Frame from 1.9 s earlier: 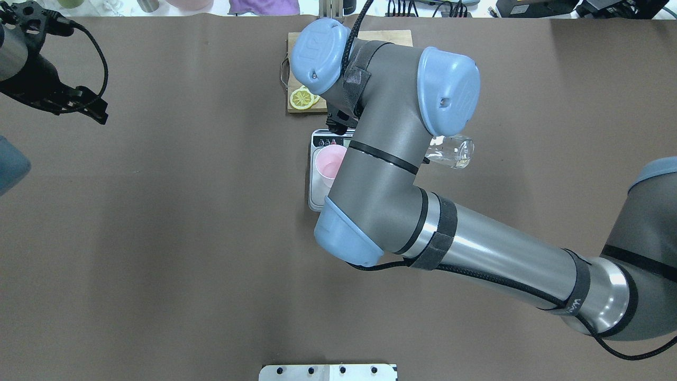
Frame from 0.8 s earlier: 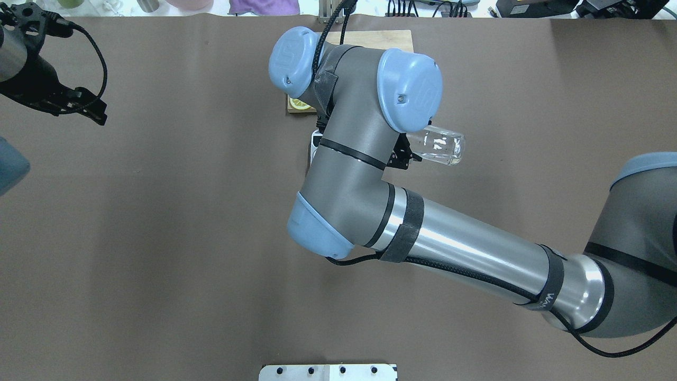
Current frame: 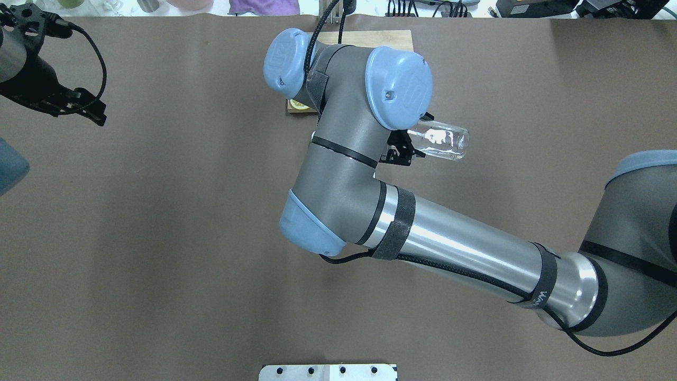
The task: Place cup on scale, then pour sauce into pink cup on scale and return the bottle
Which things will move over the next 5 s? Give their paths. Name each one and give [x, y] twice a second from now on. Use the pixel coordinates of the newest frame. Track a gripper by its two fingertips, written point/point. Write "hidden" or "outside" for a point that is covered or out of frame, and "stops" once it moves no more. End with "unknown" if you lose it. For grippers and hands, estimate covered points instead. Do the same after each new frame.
clear glass sauce bottle with metal spout: [415, 135] [419, 132] [422, 133] [421, 133] [414, 133] [415, 134] [419, 135] [422, 137] [424, 137] [433, 139] [441, 142]
robot's right gripper: [423, 155]/[430, 122] [426, 151]/[433, 118] [431, 153]/[437, 120] [427, 153]/[434, 120] [419, 152]/[426, 119] [423, 155]/[429, 122] [427, 156]/[433, 122] [430, 156]/[436, 123] [431, 156]/[437, 122] [431, 156]/[437, 122] [437, 159]/[444, 124]

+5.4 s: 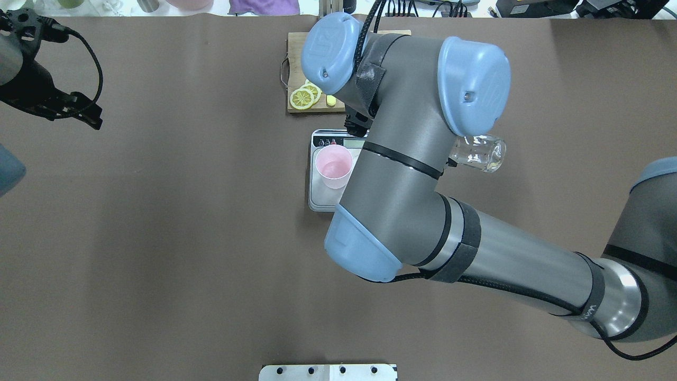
clear glass sauce bottle with metal spout: [449, 144] [473, 137] [498, 131] [520, 125] [534, 122] [543, 123] [556, 125] [563, 126] [567, 127] stops
robot's right gripper: [453, 163]/[462, 129] [463, 161]/[475, 128] [491, 152]/[506, 121] [516, 147]/[532, 118] [527, 146]/[543, 119] [538, 146]/[552, 120] [549, 148]/[562, 123] [554, 148]/[565, 124] [559, 150]/[569, 126] [555, 148]/[564, 124] [555, 151]/[563, 126]

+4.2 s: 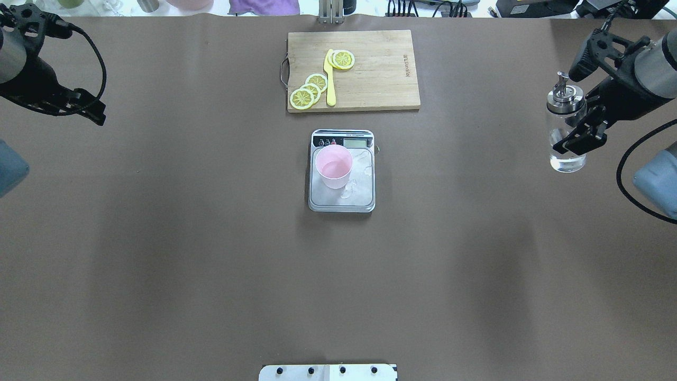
clear glass sauce bottle with metal spout: [567, 128] [566, 130] [565, 131] [566, 137] [566, 143] [565, 145] [565, 146] [564, 148] [565, 150] [566, 152] [566, 156]
robot's right gripper: [557, 150]/[567, 125] [555, 149]/[564, 124] [556, 153]/[564, 128] [557, 159]/[564, 135] [558, 164]/[564, 140] [558, 165]/[564, 142] [557, 167]/[562, 145] [555, 167]/[560, 144] [557, 169]/[561, 146] [558, 171]/[563, 149] [557, 175]/[562, 153]

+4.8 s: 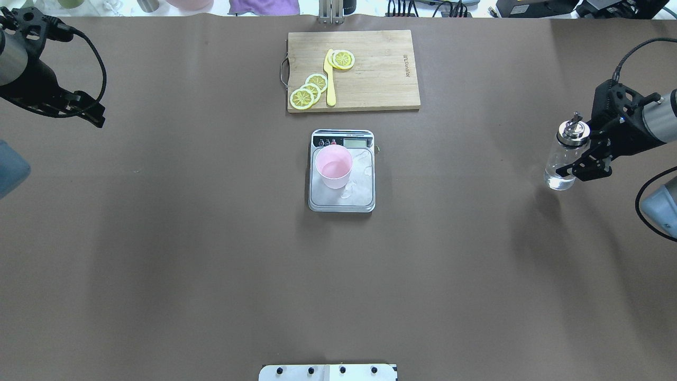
clear glass sauce bottle with metal spout: [567, 153] [564, 158] [562, 162] [560, 165] [559, 166] [558, 171] [559, 176] [563, 178] stops
robot's left gripper: [58, 114]/[100, 123] [58, 114]/[100, 123] [58, 114]/[100, 123] [58, 115]/[100, 124] [58, 115]/[100, 124] [59, 114]/[101, 124] [59, 114]/[101, 124] [59, 113]/[101, 123] [59, 113]/[101, 123] [55, 112]/[96, 122] [20, 109]/[60, 121]
robot's right gripper: [558, 173]/[563, 150] [558, 180]/[562, 157] [553, 183]/[557, 161] [551, 184]/[555, 162] [551, 185]/[555, 163] [551, 190]/[555, 162] [567, 186]/[571, 156] [598, 185]/[603, 156] [619, 198]/[625, 169] [655, 198]/[668, 177] outside

